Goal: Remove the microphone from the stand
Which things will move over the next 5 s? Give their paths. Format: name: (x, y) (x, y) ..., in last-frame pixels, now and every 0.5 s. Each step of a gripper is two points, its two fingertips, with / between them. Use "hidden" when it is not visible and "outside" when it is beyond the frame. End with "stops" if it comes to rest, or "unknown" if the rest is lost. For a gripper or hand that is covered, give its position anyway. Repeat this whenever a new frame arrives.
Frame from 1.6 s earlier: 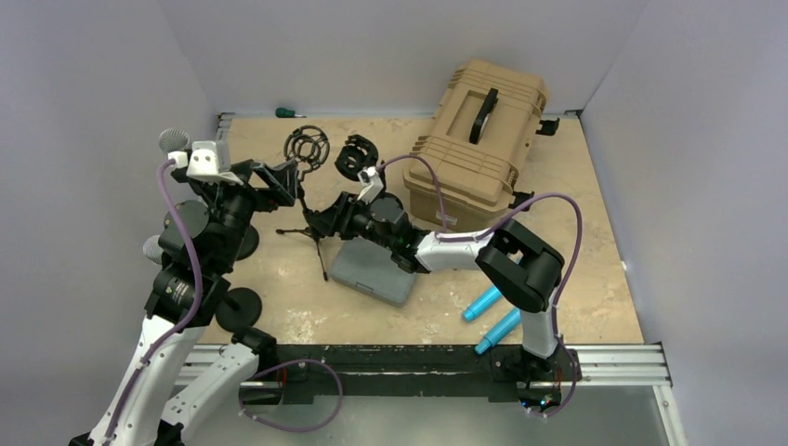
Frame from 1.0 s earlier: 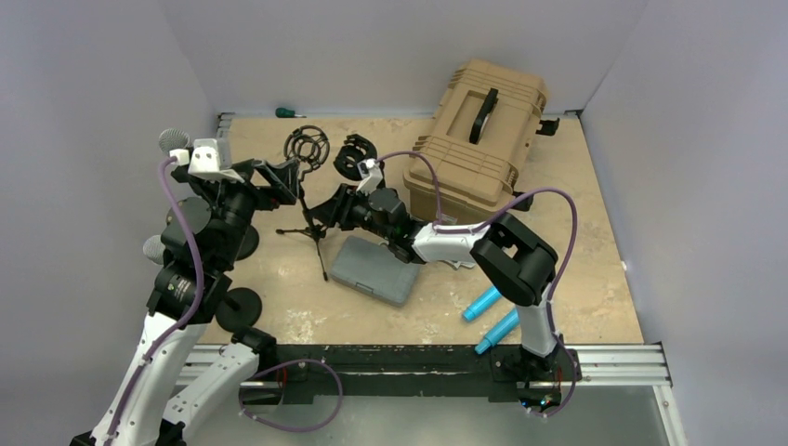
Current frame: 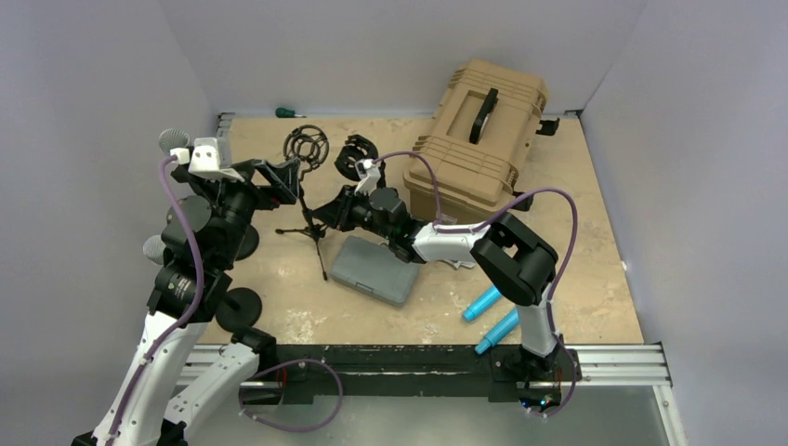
black tripod stand with shock mount: (308, 200) (306, 199) (305, 198) (305, 198) (305, 198) (305, 198) (304, 198) (317, 202) (323, 202) stops
robot's right gripper: (315, 212)/(319, 211) (312, 211)/(316, 210) (320, 219)/(321, 218) (310, 197)/(327, 189) (308, 213)/(322, 201) (304, 215)/(316, 205) (304, 216)/(308, 211) (310, 218)/(314, 213) (317, 227)/(334, 209) (319, 203)/(342, 194) (318, 219)/(333, 215)

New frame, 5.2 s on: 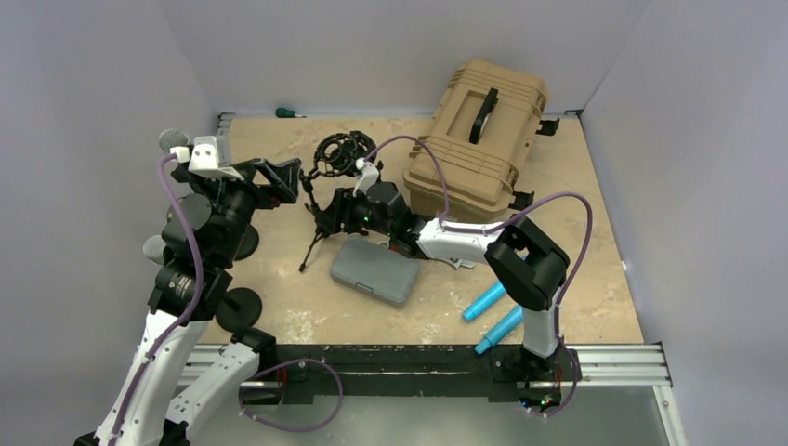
robot's right gripper: (316, 219)/(330, 215) (310, 214)/(318, 212) (307, 218)/(315, 216) (310, 217)/(314, 216) (306, 216)/(311, 214) (311, 241)/(329, 232) (302, 221)/(319, 220) (306, 218)/(320, 218) (309, 215)/(319, 215) (312, 212)/(317, 212) (304, 211)/(308, 209)

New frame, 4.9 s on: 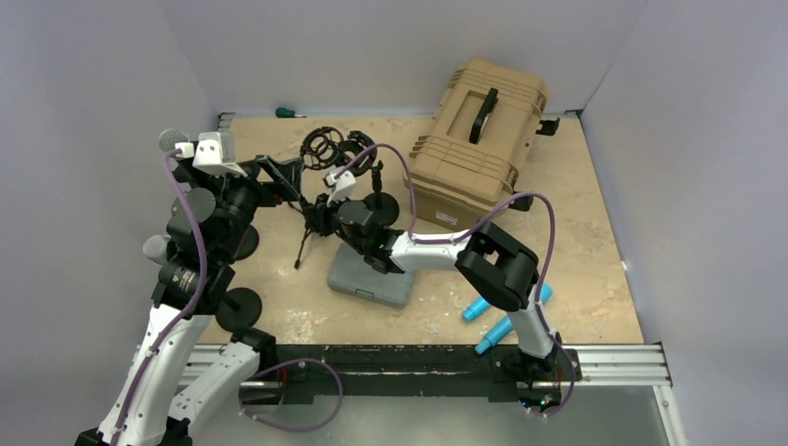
black tripod stand with shock mount: (314, 197) (312, 196) (314, 195) (314, 195) (314, 195) (314, 195) (311, 196) (309, 200) (315, 215) stops
robot's left gripper: (261, 159)/(299, 158) (260, 159)/(298, 157) (247, 162)/(285, 157) (243, 162)/(282, 157) (246, 162)/(285, 157) (247, 162)/(285, 157) (247, 162)/(286, 158) (247, 162)/(286, 158) (250, 162)/(288, 157) (250, 161)/(288, 157) (259, 159)/(298, 158)
robot's right gripper: (306, 211)/(310, 209) (306, 207)/(310, 204) (313, 205)/(316, 201) (313, 215)/(332, 201) (310, 206)/(327, 202) (304, 203)/(315, 201) (306, 205)/(310, 204) (299, 207)/(304, 204) (304, 207)/(308, 203) (300, 217)/(321, 199) (296, 248)/(317, 232)

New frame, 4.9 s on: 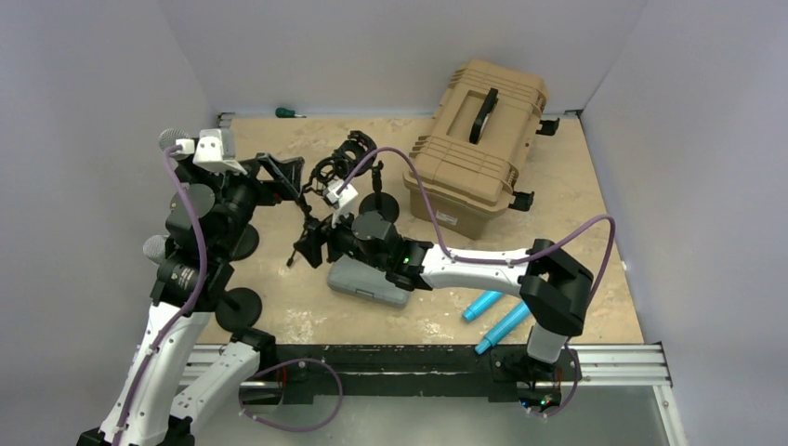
black microphone with grey mesh head: (192, 168) (198, 171) (201, 174) hidden hidden (248, 176) (250, 176) (250, 176) (251, 176) (254, 174) (267, 184)
black round-base microphone stand with clip: (220, 219) (220, 219) (220, 219) (220, 219) (223, 219) (254, 220) (266, 221) (266, 221) (266, 221) (267, 221) (271, 227)
robot's left gripper: (260, 159)/(299, 158) (190, 164)/(241, 149) (148, 176)/(201, 154) (162, 169)/(202, 151) (188, 168)/(205, 161) (219, 172)/(235, 166) (235, 172)/(254, 165) (179, 182)/(228, 163) (123, 223)/(171, 202) (134, 237)/(183, 222) (184, 247)/(231, 245)
robot's right gripper: (295, 244)/(315, 228) (319, 253)/(338, 238) (344, 250)/(362, 234) (356, 244)/(376, 229) (348, 248)/(369, 234) (338, 247)/(359, 232) (321, 237)/(344, 220) (266, 206)/(304, 185) (218, 183)/(260, 169) (249, 172)/(259, 168) (259, 195)/(267, 185)

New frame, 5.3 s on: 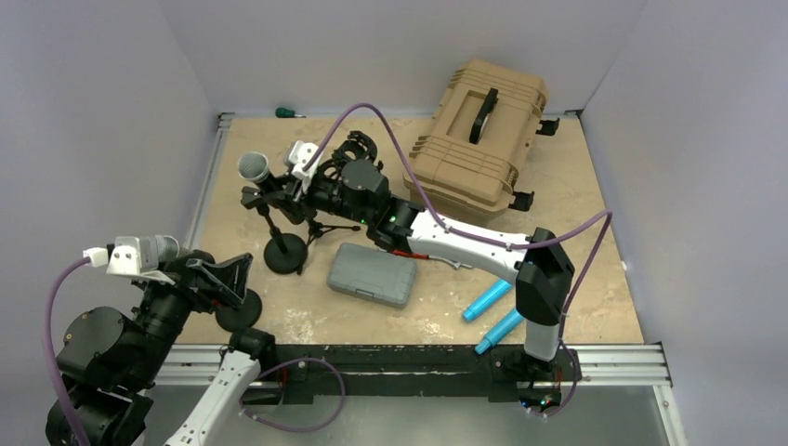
black microphone with grey mesh head: (273, 190) (272, 175) (272, 179) (266, 179) (278, 185) (288, 190) (286, 189) (286, 185) (300, 161) (405, 163) (458, 188)
robot's left gripper: (204, 251)/(248, 253) (201, 253)/(245, 254) (194, 259)/(239, 259) (198, 262)/(243, 266) (229, 265)/(269, 277) (245, 226)/(284, 240) (254, 205)/(287, 216) (268, 207)/(280, 212) stops
robot's right gripper: (266, 194)/(272, 182) (267, 189)/(284, 167) (234, 168)/(277, 154) (256, 178)/(273, 171) (260, 200)/(270, 187) (272, 198)/(276, 183) (272, 196)/(276, 182) (271, 196)/(275, 182) (273, 167)/(282, 155) (393, 130)/(406, 124) (490, 217)/(501, 218)

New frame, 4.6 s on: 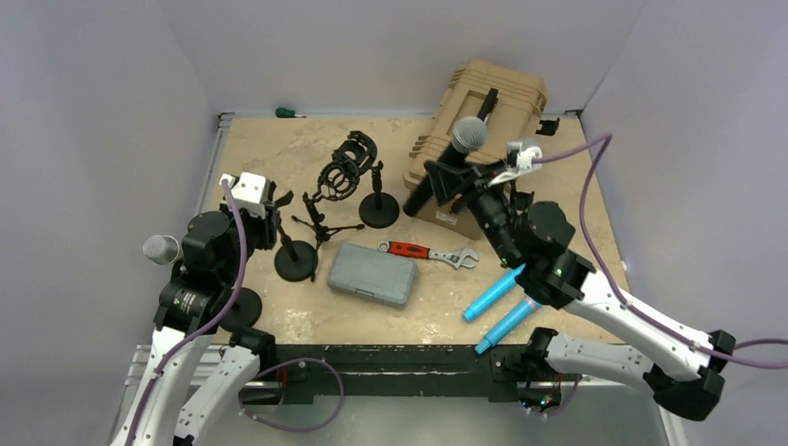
black microphone with grey mesh head: (443, 168) (464, 197) (485, 226) (492, 243) (490, 253) (491, 260) (494, 262) (494, 262) (492, 265) stops
robot's left gripper: (262, 207)/(277, 211) (261, 207)/(276, 209) (261, 215)/(275, 214) (268, 226)/(281, 224) (260, 236)/(286, 231) (260, 171)/(292, 170) (292, 185)/(321, 194) (295, 183)/(323, 196) (300, 186)/(328, 200) stops
robot's right gripper: (428, 159)/(441, 156) (492, 223)/(503, 225) (485, 225)/(496, 229) (483, 229)/(494, 232) (477, 234)/(489, 238) (489, 257)/(499, 266) (494, 253)/(503, 262) (493, 250)/(502, 259) (486, 250)/(498, 262) (482, 240)/(503, 260) (451, 239)/(473, 247)

